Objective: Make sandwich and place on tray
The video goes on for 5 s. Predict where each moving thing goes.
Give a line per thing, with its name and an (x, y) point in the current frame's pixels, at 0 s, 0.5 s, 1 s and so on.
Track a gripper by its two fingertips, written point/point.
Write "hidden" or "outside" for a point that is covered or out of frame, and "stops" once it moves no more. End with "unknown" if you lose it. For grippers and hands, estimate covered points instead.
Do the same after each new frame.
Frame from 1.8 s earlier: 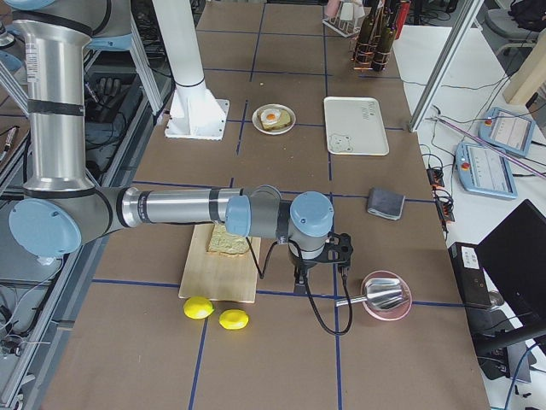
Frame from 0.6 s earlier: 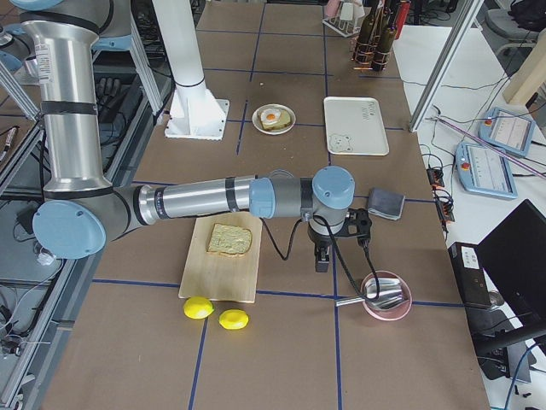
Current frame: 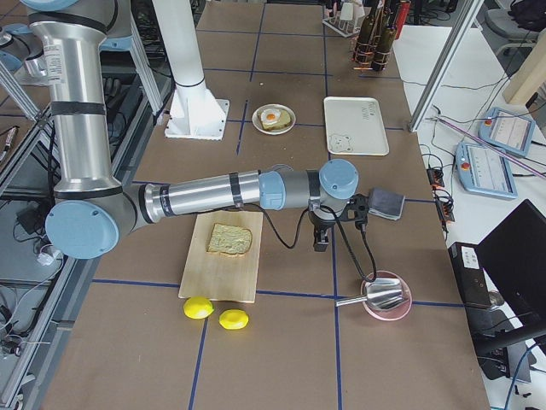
plain bread slice: (229, 240) (229, 240) (229, 240) (229, 240) (229, 240) (229, 240) (228, 241) (227, 243) (228, 240) (232, 232) (242, 211)
robot's left gripper: (337, 11)/(330, 17) (332, 27)/(328, 31) (329, 32)/(325, 36) (327, 35)/(324, 40) stops
robot's right gripper: (316, 217)/(317, 245) (306, 230)/(307, 257) (287, 230)/(284, 256) (254, 236)/(248, 262) (240, 235)/(233, 259) (234, 238)/(228, 261) (228, 245)/(224, 260) (227, 247)/(223, 262) (226, 252)/(224, 257) (229, 242)/(228, 245) (241, 218)/(240, 219)

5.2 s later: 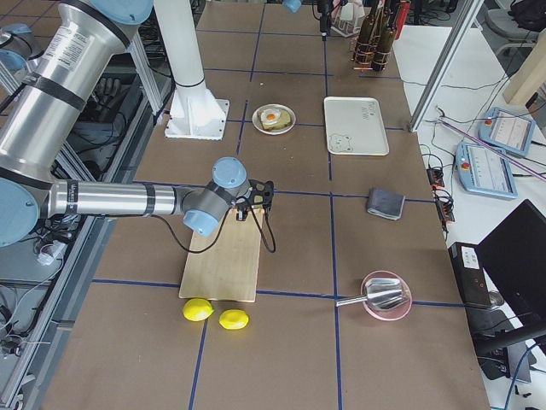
plain bread slice: (246, 203) (282, 156) (291, 132) (283, 123) (276, 115) (275, 116) (274, 117) (274, 117) (274, 117) hidden hidden
robot's left gripper: (327, 37)/(323, 41) (326, 37)/(323, 42) (326, 38)/(323, 43) (327, 41)/(324, 45) (327, 41)/(324, 46) (327, 41)/(324, 46) (324, 47)/(322, 51) (314, 63)/(314, 68) (291, 83)/(292, 89) (276, 98)/(276, 101) (269, 104)/(269, 106)
robot's right gripper: (250, 206)/(249, 207) (281, 163)/(281, 165) (290, 117)/(290, 118) (273, 109)/(273, 110) (268, 113)/(268, 114) (275, 114)/(275, 117) (287, 106)/(285, 122) (303, 114)/(299, 132) (310, 133)/(310, 151) (314, 150)/(316, 169) (314, 154)/(316, 174)

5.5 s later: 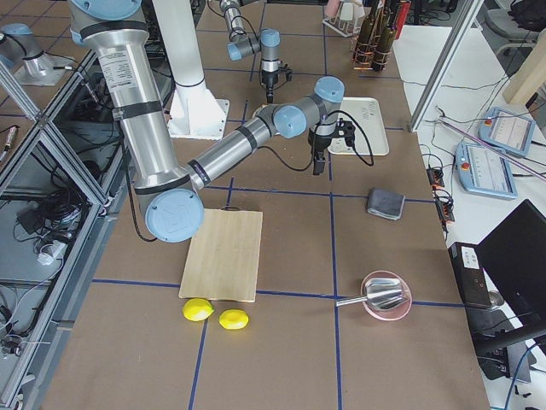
plain bread slice: hidden hidden hidden hidden (339, 109) (359, 112) (362, 116) stops
white plate with toast and fried egg: (274, 120) (273, 118) (274, 117) (305, 112) (335, 111) (354, 114) (357, 118) stops
robot's left gripper: (268, 107)/(268, 109) (269, 108)/(269, 108) (271, 105)/(271, 105) (290, 98)/(291, 98) (321, 102)/(321, 102) (337, 106)/(337, 106) (335, 107)/(341, 108) (328, 90)/(338, 92) (334, 59)/(339, 64) (333, 29)/(335, 36) outside/(330, 8)
robot's right gripper: (313, 155)/(315, 174) (312, 153)/(314, 173) (310, 156)/(312, 175) (309, 166)/(312, 186) (306, 190)/(311, 213) (302, 202)/(306, 226) (306, 200)/(310, 225) (309, 196)/(314, 220) (310, 200)/(313, 226) (311, 215)/(311, 243) (309, 219)/(307, 248)

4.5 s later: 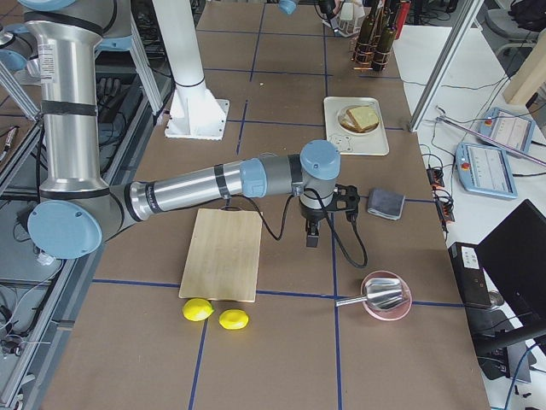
robot's left gripper: (333, 31)/(336, 37) (331, 1)/(330, 9) outside outside outside outside stops
robot's right gripper: (311, 215)/(311, 243) (309, 219)/(307, 248) (307, 223)/(308, 252) (303, 233)/(307, 262) (299, 240)/(303, 270) (294, 242)/(296, 271) (293, 245)/(294, 275) (293, 247)/(294, 277) (293, 255)/(293, 286) stops

